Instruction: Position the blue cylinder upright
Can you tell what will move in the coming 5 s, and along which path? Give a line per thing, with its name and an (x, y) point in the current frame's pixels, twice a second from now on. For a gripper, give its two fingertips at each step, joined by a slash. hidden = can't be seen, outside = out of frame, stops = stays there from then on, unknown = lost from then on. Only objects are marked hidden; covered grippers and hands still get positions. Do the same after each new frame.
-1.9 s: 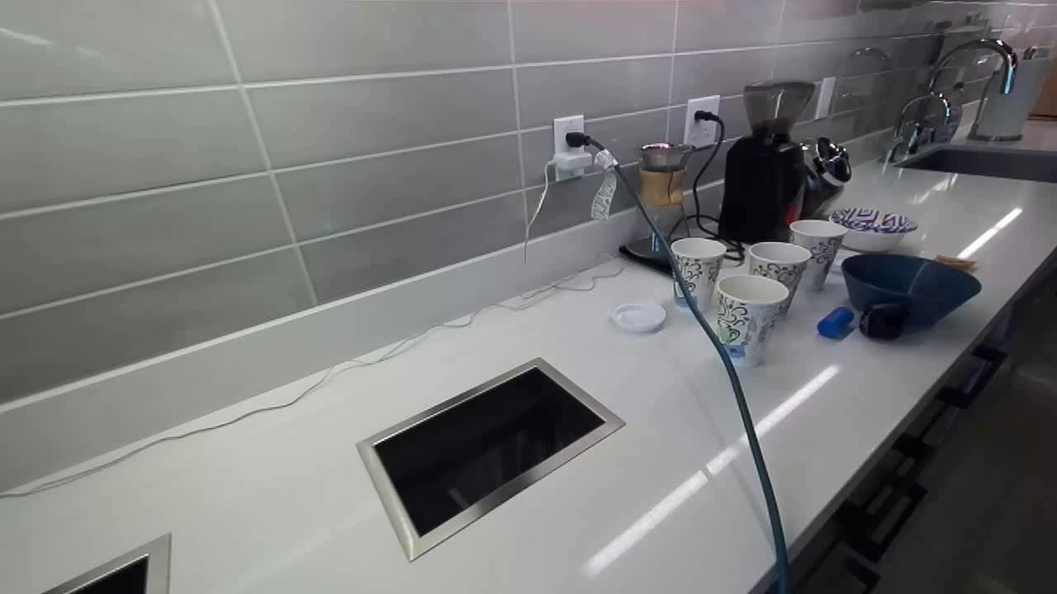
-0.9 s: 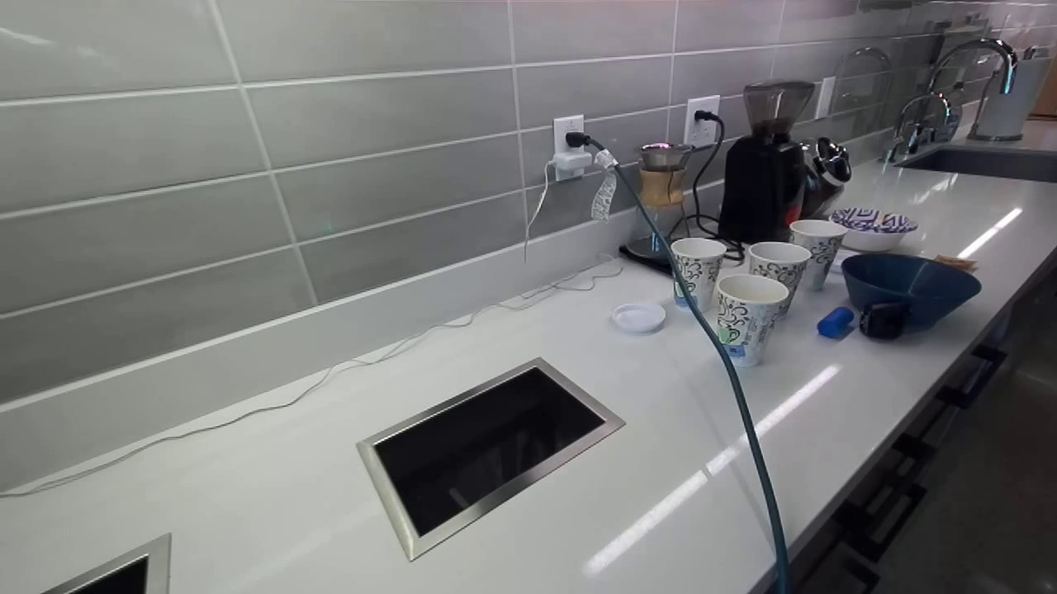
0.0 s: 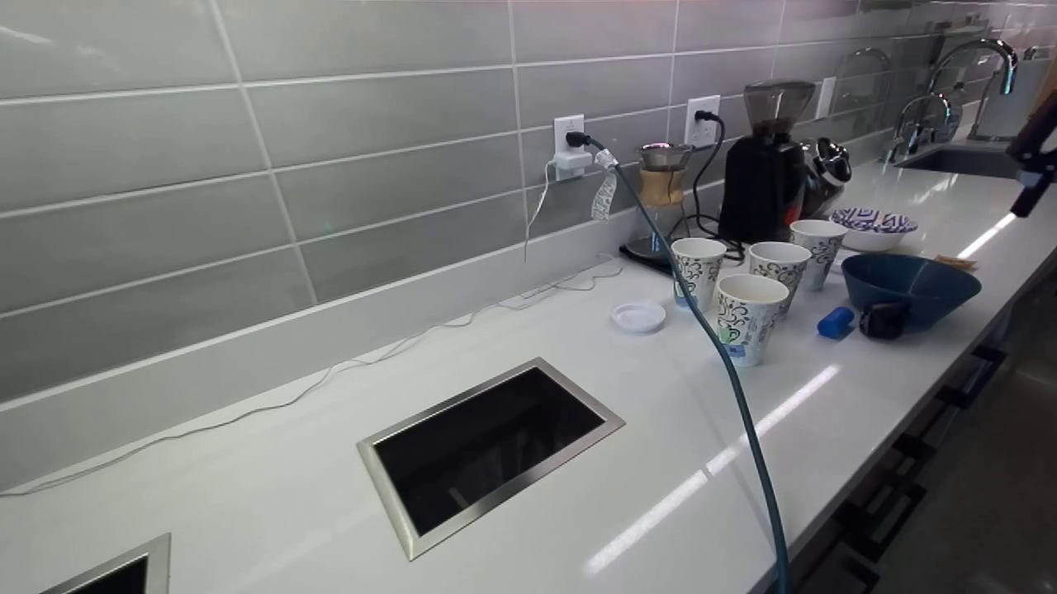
blue cylinder: (836, 322) (836, 322) (836, 322) (836, 322) (836, 322) (836, 322) (836, 322) (836, 322) (832, 322) (845, 303) (862, 300)
gripper: outside/(1026, 218) (1020, 274)/(922, 246) (1008, 279)/(914, 251) (996, 287)/(904, 259) (925, 302)/(850, 275) (878, 322)/(815, 297) (864, 329)/(810, 306) (848, 332)/(814, 317) (839, 331)/(818, 322) (855, 312)/(832, 304) (875, 313)/(847, 304)

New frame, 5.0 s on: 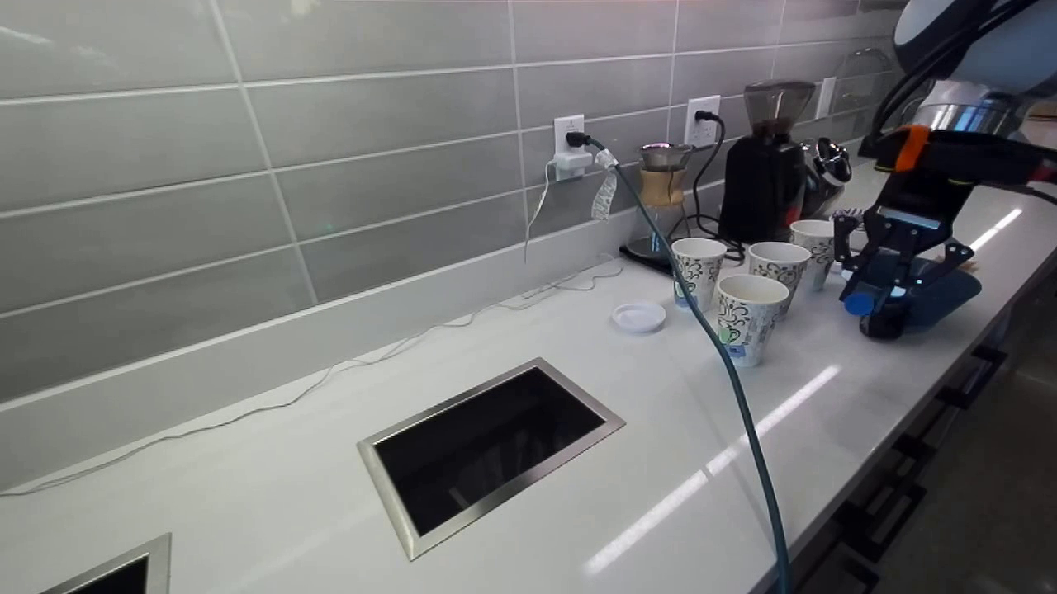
blue cylinder: (862, 300) (883, 315) (873, 331) (848, 348) (822, 365) (819, 378) stops
gripper: (875, 313)/(847, 304) (907, 336)/(878, 322) (879, 346)/(851, 330) (841, 371)/(816, 354) (839, 378)/(814, 360) (834, 391)/(810, 374) (832, 393)/(807, 376) (853, 397)/(799, 360) (873, 379)/(803, 336) (973, 322)/(869, 288) outside/(964, 242)

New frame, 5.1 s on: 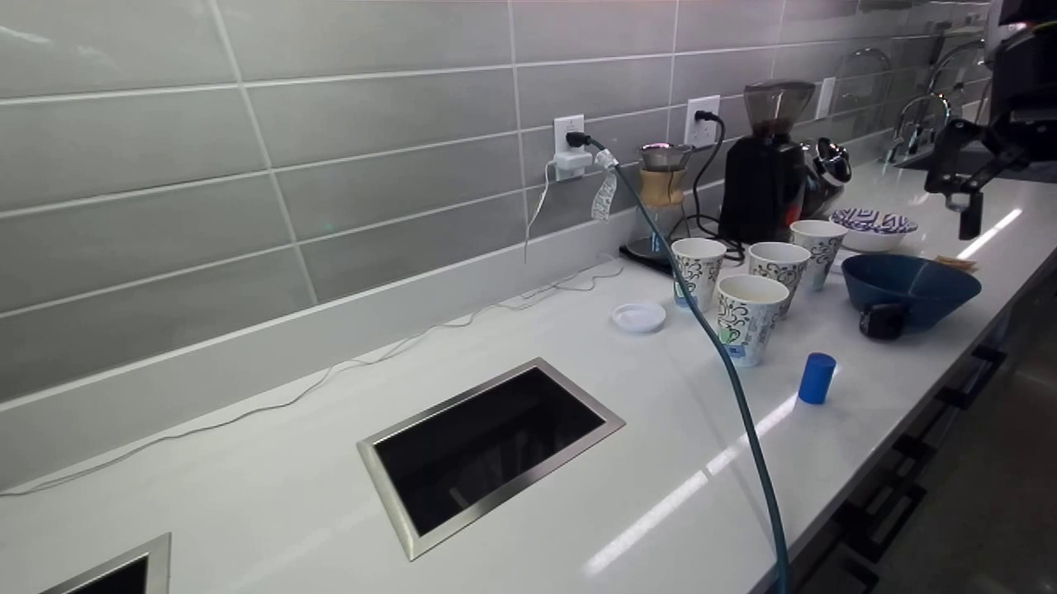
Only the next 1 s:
gripper: outside/(977, 241) outside/(1020, 238) (1036, 215)/(924, 221)

